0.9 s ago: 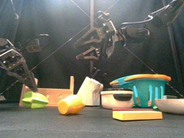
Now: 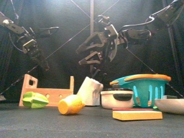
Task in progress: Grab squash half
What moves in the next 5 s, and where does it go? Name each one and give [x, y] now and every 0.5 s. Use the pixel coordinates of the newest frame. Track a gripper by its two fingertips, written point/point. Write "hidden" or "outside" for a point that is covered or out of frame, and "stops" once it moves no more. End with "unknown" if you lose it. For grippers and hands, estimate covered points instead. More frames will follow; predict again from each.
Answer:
wooden toolbox: [47, 94] [47, 94] [47, 94] [44, 94] [43, 94] [42, 94] stops
robot's left gripper: [47, 65]/[46, 63] [42, 74]/[42, 74] [43, 82]/[43, 83] [40, 88]/[39, 89] [40, 88]/[38, 90] [42, 83]/[39, 85] [38, 79]/[39, 79] [32, 83]/[34, 85] [34, 89]/[35, 92] [34, 90]/[34, 94] [32, 93]/[33, 96]
robot's right gripper: [83, 50]/[85, 60] [84, 54]/[87, 64] [85, 52]/[88, 62] [85, 54]/[89, 64] [84, 59]/[88, 68] [83, 60]/[88, 70] [83, 60]/[87, 69] [83, 61]/[87, 70] [83, 62]/[87, 71] stops

